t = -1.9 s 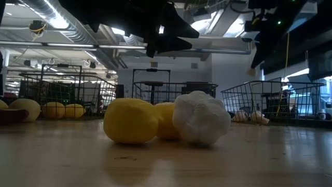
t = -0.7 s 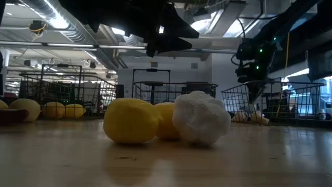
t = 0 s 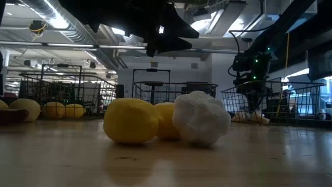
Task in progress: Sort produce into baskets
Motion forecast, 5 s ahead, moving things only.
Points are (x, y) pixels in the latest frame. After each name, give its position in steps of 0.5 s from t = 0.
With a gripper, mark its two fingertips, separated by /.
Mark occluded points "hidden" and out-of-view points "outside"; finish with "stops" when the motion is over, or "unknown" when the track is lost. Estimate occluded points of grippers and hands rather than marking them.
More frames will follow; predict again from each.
robot's right gripper: (251, 112)/(251, 112) (249, 103)/(252, 102) (250, 73)/(253, 74) (265, 55)/(265, 58) (286, 37)/(283, 44) outside outside outside outside outside outside

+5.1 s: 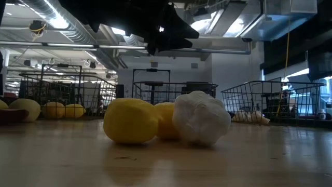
yellow lemon: hidden (246, 49) (232, 46) (215, 42) (209, 41) (210, 43) (210, 44) (210, 44) (209, 41) stops
robot's left gripper: (192, 45)/(198, 36) (193, 42)/(199, 33) (193, 37)/(200, 25) (192, 37)/(199, 25) (201, 36)/(209, 24) (202, 43)/(212, 33) (203, 44)/(212, 35) (204, 48)/(214, 35) (201, 54)/(212, 41) (197, 47)/(208, 33) (201, 46)/(211, 33)
robot's right gripper: outside (257, 52)/(253, 50) (223, 48)/(223, 42) (211, 46)/(212, 40) (210, 43)/(210, 37) (210, 44)/(210, 37) (211, 46)/(210, 39) (211, 45)/(210, 38) (209, 42)/(209, 36) (210, 45)/(210, 38) (207, 41)/(207, 35)

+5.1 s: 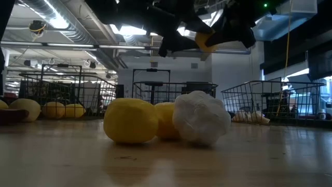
yellow lemon: (206, 41) (206, 41) (176, 42) (145, 44) (121, 61) (97, 77) (85, 91) (82, 102) (86, 105) (90, 108) (93, 111)
robot's left gripper: (201, 45)/(211, 33) (201, 44)/(210, 34) (178, 42)/(186, 36) (140, 43)/(148, 42) (98, 59)/(107, 63) (84, 78)/(93, 81) (85, 89)/(94, 92) (79, 99)/(88, 102) (78, 100)/(87, 103) (79, 98)/(91, 101) (104, 75)/(114, 74)
robot's right gripper: (207, 41)/(207, 35) (207, 39)/(209, 30) (246, 51)/(235, 48) (256, 67)/(246, 65) (255, 66)/(244, 64) (254, 66)/(244, 64) (254, 65)/(244, 64) (253, 65)/(243, 63) (253, 65)/(243, 63) (252, 65)/(243, 63) (248, 63)/(239, 61)

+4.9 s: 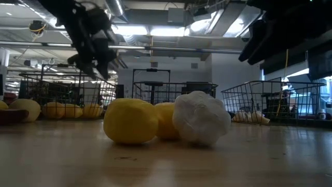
yellow lemon: (131, 121) (131, 121) (131, 121) (130, 119) (129, 118) (125, 79) (112, 47) (94, 58) (87, 80) (85, 98) (85, 107)
robot's left gripper: (97, 80)/(107, 80) (131, 60)/(137, 53) (149, 58)/(147, 44) (152, 81)/(137, 64) (138, 124)/(118, 118) (133, 84)/(122, 72) (117, 42)/(119, 37) (89, 59)/(97, 59) (78, 84)/(87, 88) (75, 94)/(84, 99) (96, 76)/(106, 78)
robot's right gripper: (248, 63)/(240, 61) (250, 62)/(240, 61) (255, 63)/(243, 63) (258, 66)/(244, 64) (257, 66)/(243, 64) (256, 66)/(243, 63) (248, 66)/(238, 60) (236, 74)/(231, 68) stops

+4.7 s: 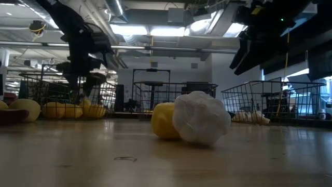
yellow lemon: (169, 121) (169, 121) (169, 121) (169, 121) (167, 121) (160, 120) (155, 120) (155, 120) (154, 119) (151, 118) (147, 118)
robot's left gripper: (78, 91)/(88, 96) (114, 62)/(121, 60) (134, 60)/(139, 53) (160, 64)/(158, 53) (177, 93)/(177, 80) (166, 116)/(168, 111) (156, 97)/(160, 82) (140, 105)/(147, 91) (130, 123)/(137, 121) (134, 109)/(140, 108) (153, 108)/(157, 105)

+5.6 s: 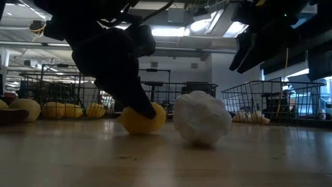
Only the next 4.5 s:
yellow lemon: (143, 118) (135, 73) (117, 50) (100, 60) (87, 81) (81, 97) (81, 106) (83, 109) stops
robot's left gripper: (152, 118)/(153, 117) (143, 72)/(145, 67) (121, 48)/(125, 45) (101, 61)/(109, 61) (84, 84)/(92, 86) (79, 93)/(87, 97) (77, 95)/(87, 99) (94, 74)/(104, 75) (105, 66)/(113, 64) (98, 63)/(105, 54)
robot's right gripper: (238, 72)/(230, 70) (235, 71)/(229, 69) (230, 69)/(226, 65) stops

